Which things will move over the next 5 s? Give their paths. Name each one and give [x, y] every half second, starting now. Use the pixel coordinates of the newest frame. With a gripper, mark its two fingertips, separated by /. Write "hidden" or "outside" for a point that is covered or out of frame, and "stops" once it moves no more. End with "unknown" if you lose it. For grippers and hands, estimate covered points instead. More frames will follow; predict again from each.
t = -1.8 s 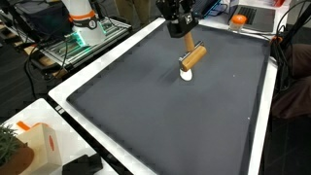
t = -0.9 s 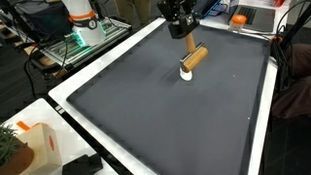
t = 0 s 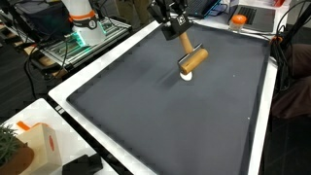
wooden roller with handle: [191, 53] [186, 55] [182, 55] [184, 53] [188, 51] [189, 49] [189, 48] [189, 44] [198, 21] [199, 28] [185, 47]
gripper: [176, 32]/[185, 26] [172, 34]/[180, 28] [169, 36]/[177, 30] [170, 35]/[178, 29] [173, 31]/[181, 24] [174, 30]/[182, 24] [174, 31]/[182, 25] [181, 17]/[189, 14] outside outside [171, 37]/[184, 35]

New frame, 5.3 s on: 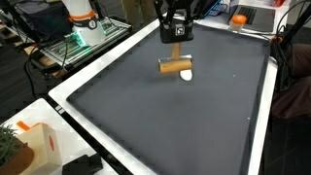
wooden roller with handle: [175, 61] [173, 59] [186, 54] [186, 61] [186, 60] [185, 59] [184, 58] [184, 57] [185, 61] [190, 64] [202, 51]
gripper: [170, 37]/[184, 35] [167, 36]/[181, 36] [180, 30]/[193, 31] [180, 39]/[193, 39] [182, 39]/[194, 39] [183, 37]/[194, 38] [181, 36]/[192, 36] [181, 37]/[192, 37] [182, 39]/[194, 39] [186, 45]/[199, 45] [189, 44]/[203, 44]

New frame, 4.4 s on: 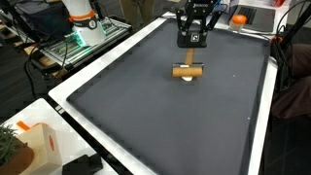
wooden roller with handle: [188, 67] [199, 54] [211, 41] [206, 29] [203, 31] [200, 47] [201, 54] [204, 56] [209, 62] [207, 61] [203, 62]
gripper: [186, 43]/[198, 43] [187, 49]/[200, 50] [203, 1]/outside outside outside [206, 21]/[212, 16] [208, 24]/[214, 18] [213, 28]/[219, 22] [222, 38]/[227, 32] [222, 39]/[225, 33] [216, 42]/[220, 36]

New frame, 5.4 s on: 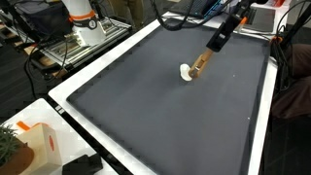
wooden roller with handle: [200, 64] [202, 66] [204, 66] [205, 62] [201, 56] [192, 57] [194, 59] [195, 61] [198, 63] [202, 64] [196, 61]
gripper: [216, 44]/[220, 38] [218, 47]/[221, 41] [220, 46]/[224, 40] [220, 39]/[226, 33] [213, 33]/[221, 27] [199, 34]/[207, 29] [192, 33]/[200, 28] [197, 37]/[206, 32] [201, 41]/[211, 36] [205, 42]/[214, 36] [194, 39]/[204, 33]

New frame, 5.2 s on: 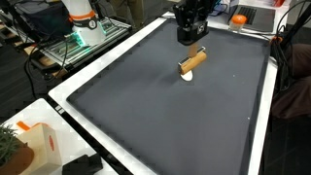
wooden roller with handle: [192, 59] [192, 55] [190, 52] [187, 49] [186, 50] [185, 48] [184, 40] [183, 39] [186, 41] stops
gripper: [189, 37]/[199, 31] [184, 33]/[195, 26] [181, 29]/[191, 22] [178, 25]/[188, 18] [179, 27]/[189, 20] [175, 23]/[185, 17] [173, 7]/[183, 1] [172, 10]/[182, 4] [171, 16]/[182, 10] [171, 14]/[182, 6] [171, 17]/[181, 9]

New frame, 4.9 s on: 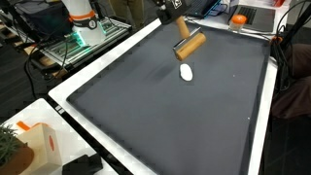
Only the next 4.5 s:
wooden roller with handle: [188, 41] [187, 44] [188, 44] [190, 43] [192, 43] [194, 42] [196, 41] [194, 43] [188, 48] [183, 51]
gripper: [171, 16]/[181, 9] [169, 20]/[179, 13] [169, 21]/[179, 14] [176, 16]/[185, 9] [178, 15]/[186, 7] [173, 23]/[182, 16] [177, 18]/[186, 11] [175, 21]/[183, 15] [172, 26]/[179, 21] [169, 29]/[176, 24]

